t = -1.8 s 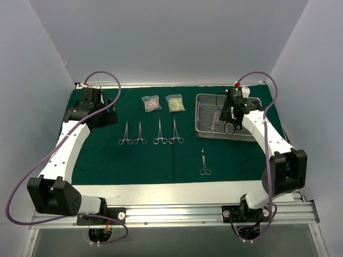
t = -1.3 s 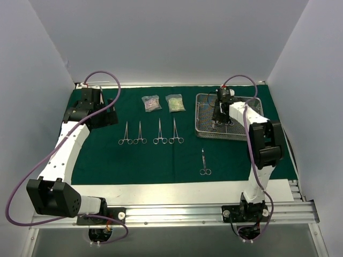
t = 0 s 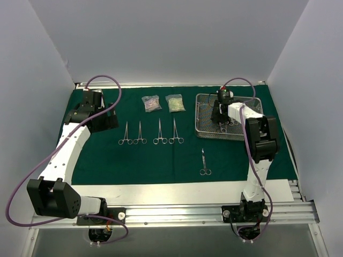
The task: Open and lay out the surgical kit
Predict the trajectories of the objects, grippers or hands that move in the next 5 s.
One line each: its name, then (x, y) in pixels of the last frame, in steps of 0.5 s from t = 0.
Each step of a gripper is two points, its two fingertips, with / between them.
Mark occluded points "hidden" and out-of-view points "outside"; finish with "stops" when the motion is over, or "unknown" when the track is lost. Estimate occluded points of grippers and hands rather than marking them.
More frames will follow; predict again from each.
curved steel surgical scissors: (220, 121) (225, 122) (226, 122) (226, 122) (225, 122) (220, 121) (216, 121) (216, 121) (215, 121) (216, 119) (213, 115)
right gripper: (213, 118)/(220, 119) (218, 120)/(223, 120) (220, 120)/(225, 121) (222, 121)/(228, 122) (223, 121)/(228, 122) (217, 122)/(223, 122) (213, 118)/(220, 118) (213, 117)/(219, 117) (213, 120)/(217, 120) (215, 117)/(217, 117) (212, 112)/(214, 112)

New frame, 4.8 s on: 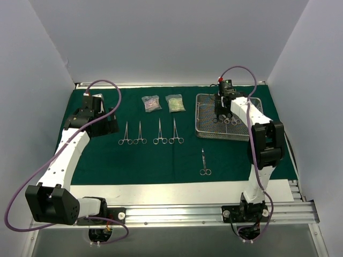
curved steel surgical scissors: (218, 114) (203, 117) (190, 158) (191, 163) (191, 163) (192, 163) (192, 163) (193, 164) stops
right gripper: (217, 111)/(219, 111) (202, 114)/(204, 114) (189, 155)/(192, 155) (190, 161)/(192, 161) (190, 161)/(192, 161) (190, 162)/(193, 162) (190, 162)/(193, 162) (191, 162)/(195, 162) (191, 163)/(197, 163) (196, 126)/(206, 126) (223, 109)/(233, 110)

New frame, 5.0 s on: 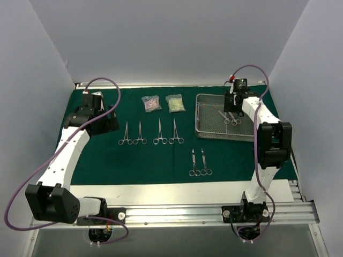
straight steel surgical scissors: (225, 116) (225, 116) (223, 115) (220, 118) (219, 122) (220, 123) (220, 122) (219, 114) (194, 125) (174, 154) (173, 163)
left gripper: (111, 105)/(93, 108) (111, 107)/(92, 109) (111, 108)/(92, 110) (110, 108)/(91, 110) (109, 108)/(91, 110) (109, 109)/(91, 111) (109, 108)/(90, 110) (106, 105)/(87, 107) (103, 107)/(83, 109) (101, 112)/(80, 114) (103, 114)/(83, 116)
right gripper: (226, 108)/(235, 109) (221, 112)/(227, 112) (220, 113)/(224, 113) (218, 116)/(221, 116) (217, 121)/(220, 121) (218, 121)/(220, 121) (218, 120)/(220, 120) (218, 111)/(220, 111) (192, 121)/(195, 121) (172, 150)/(175, 150) (172, 160)/(174, 160)

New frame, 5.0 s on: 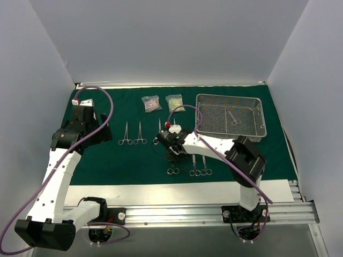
straight steel surgical scissors: (233, 118) (233, 118) (233, 118) (233, 118) (233, 118) (233, 118) (233, 117) (231, 117) (221, 119) stops
right gripper: (171, 160)/(174, 160) (171, 161)/(175, 161) (169, 160)/(178, 160) (192, 140)/(202, 140) (223, 115)/(233, 116) (230, 112)/(236, 112) (230, 115)/(233, 115) (229, 115)/(231, 115) (219, 118)/(222, 118) stops

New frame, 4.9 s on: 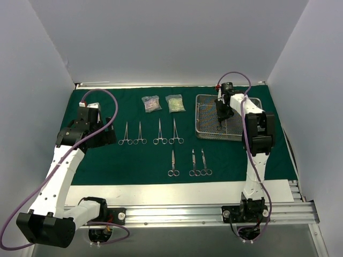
straight steel surgical scissors: (220, 121) (224, 117) (203, 126) (176, 144) (159, 162) (160, 163) stops
left gripper: (108, 117)/(88, 119) (108, 118)/(87, 120) (107, 117)/(87, 120) (107, 117)/(87, 119) (108, 117)/(88, 119) (109, 117)/(89, 119) (109, 117)/(89, 119) (105, 115)/(84, 117) (93, 113)/(71, 116) (69, 119)/(44, 123) (41, 142)/(9, 152)
right gripper: (219, 119)/(221, 119) (223, 115)/(225, 115) (201, 123)/(204, 123) (174, 141)/(177, 141) (158, 159)/(160, 159) (158, 161)/(162, 161) (158, 162)/(164, 162) (158, 136)/(169, 137) (189, 105)/(209, 108) (267, 107)/(295, 113) (296, 136)/(327, 146)

